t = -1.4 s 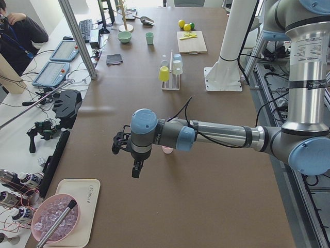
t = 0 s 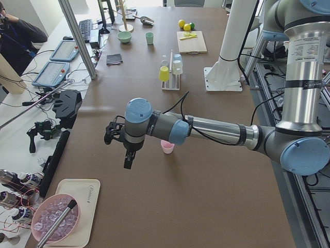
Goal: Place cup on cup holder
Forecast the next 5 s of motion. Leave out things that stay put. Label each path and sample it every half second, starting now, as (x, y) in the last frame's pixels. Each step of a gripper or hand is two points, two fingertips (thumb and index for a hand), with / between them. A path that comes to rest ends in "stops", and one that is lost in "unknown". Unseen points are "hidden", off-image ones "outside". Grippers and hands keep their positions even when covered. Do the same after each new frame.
person's hand: (11, 24)/(7, 21) (15, 32)/(13, 31) (19, 40)/(18, 41) (23, 47)/(24, 51) (33, 50)/(35, 54) (35, 51)/(36, 55) stops
robot's left gripper: (128, 166)/(134, 148) (124, 160)/(130, 142) (121, 154)/(129, 137) (121, 145)/(131, 130) (123, 132)/(134, 120) (122, 116)/(135, 109) (117, 105)/(131, 103) (122, 106)/(137, 107) (132, 109)/(147, 112) (141, 114)/(156, 118) (145, 123)/(160, 126)
robot's right gripper: (166, 8)/(167, 4) (166, 8)/(166, 3) (165, 8)/(166, 4) (156, 11)/(155, 6) (150, 21)/(148, 15) (149, 29)/(146, 23) (148, 29)/(144, 24) (148, 34)/(143, 29) (149, 34)/(143, 30) (149, 36)/(142, 32) (151, 38)/(144, 34)

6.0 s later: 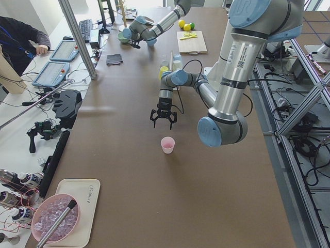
pink cup: (168, 145) (168, 145) (168, 145) (168, 145) (168, 146) (167, 146) (166, 146) (164, 147) (164, 148) (164, 149) (158, 142)
person's hand: (37, 51)/(38, 55) (37, 51)/(38, 55) (37, 51)/(38, 55) (37, 51)/(38, 55) (37, 51)/(38, 55) (37, 51)/(38, 55) (37, 51)/(38, 55) (26, 46)/(27, 49) (16, 40)/(15, 43) (5, 35)/(3, 38) (2, 34)/(0, 37)
robot's left gripper: (155, 129)/(170, 130) (159, 133)/(174, 134) (164, 138)/(178, 139) (167, 141)/(181, 142) (166, 142)/(181, 143) (163, 142)/(177, 144) (158, 146)/(172, 148) (157, 147)/(171, 149) (156, 148)/(170, 150) (156, 152)/(170, 154) (157, 151)/(168, 153)
robot's right gripper: (152, 40)/(144, 37) (152, 39)/(145, 37) (153, 40)/(145, 37) (153, 39)/(146, 37) (154, 39)/(146, 38) (155, 40)/(148, 38) (155, 40)/(149, 39) (154, 35)/(148, 34) (149, 34)/(144, 32) (145, 31)/(140, 30) (141, 24)/(137, 24)

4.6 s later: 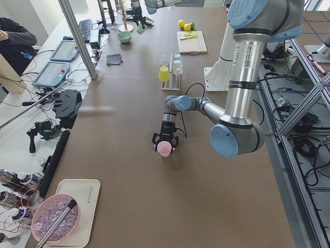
pink cup: (164, 149) (156, 139) (147, 130) (141, 119) (135, 108) (132, 104) (130, 102) (131, 98) (150, 83) (168, 69) (173, 70)
green cup: (142, 28) (137, 25) (133, 21) (132, 27) (133, 35) (139, 38) (145, 40) (152, 43) (154, 45) (157, 47) (159, 49)
person's hand: (2, 34)/(0, 36) (1, 35)/(0, 38) (1, 36)/(0, 39) (1, 37)/(0, 41) (1, 38)/(0, 42) (1, 39)/(0, 42) stops
robot's left gripper: (156, 152)/(171, 154) (156, 149)/(166, 152) (142, 135)/(153, 138) (134, 117)/(146, 121) (127, 110)/(139, 113) (118, 105)/(130, 107) (117, 109)/(127, 110) (124, 98)/(134, 99) (142, 79)/(153, 79) (166, 64)/(176, 63) (171, 58)/(181, 57)
robot's right gripper: (145, 30)/(140, 29) (140, 23)/(135, 22) (136, 21)/(131, 20) (134, 28)/(129, 27) (136, 37)/(130, 35) (138, 38)/(132, 37) (145, 41)/(139, 41) (156, 43)/(149, 42) (159, 46)/(152, 44) (162, 48)/(154, 45) (164, 52)/(156, 49)

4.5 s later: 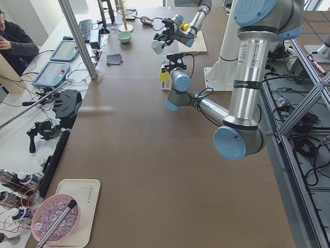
pink cup: (168, 69) (173, 70) (178, 71) (178, 72) (178, 72) (178, 73) (178, 74) hidden hidden hidden hidden
green cup: (157, 47) (159, 49) (161, 51) (162, 54) (163, 56) (163, 58) (163, 58) (163, 58) (163, 58) (163, 58) hidden
person's hand: (3, 40)/(0, 42) (3, 40)/(0, 43) (4, 40)/(0, 43) (4, 40)/(0, 43) (4, 40)/(0, 42) (4, 39)/(0, 42) (5, 36)/(0, 37) (5, 34)/(0, 35) (5, 32)/(0, 33) (6, 31)/(1, 32) (7, 34)/(2, 36)
robot's left gripper: (167, 64)/(177, 63) (171, 58)/(181, 57) (172, 59)/(181, 57) (171, 60)/(180, 59) (172, 62)/(181, 61) (173, 62)/(182, 61) (173, 62)/(183, 61) (172, 62)/(184, 61) (171, 60)/(183, 58) (154, 65)/(166, 61) (138, 92)/(148, 86)
robot's right gripper: (162, 48)/(154, 45) (164, 52)/(157, 49) (165, 52)/(157, 50) (165, 53)/(158, 50) (166, 52)/(157, 49) (166, 48)/(156, 44) (163, 42)/(152, 39) (159, 31)/(150, 30) (152, 21)/(148, 20) (151, 10)/(151, 6) (160, 3)/outside

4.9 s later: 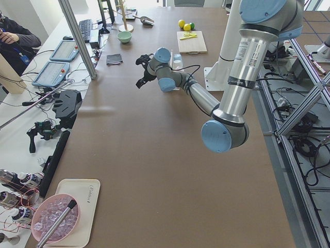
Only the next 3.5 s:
robot's left gripper: (139, 87)/(149, 81) (135, 119)/(141, 110) (145, 146)/(144, 131) (160, 164)/(158, 146) (164, 182)/(167, 163) (164, 186)/(167, 167) (158, 187)/(162, 167) (153, 184)/(158, 165)
robot's right gripper: (159, 4)/outside outside stops

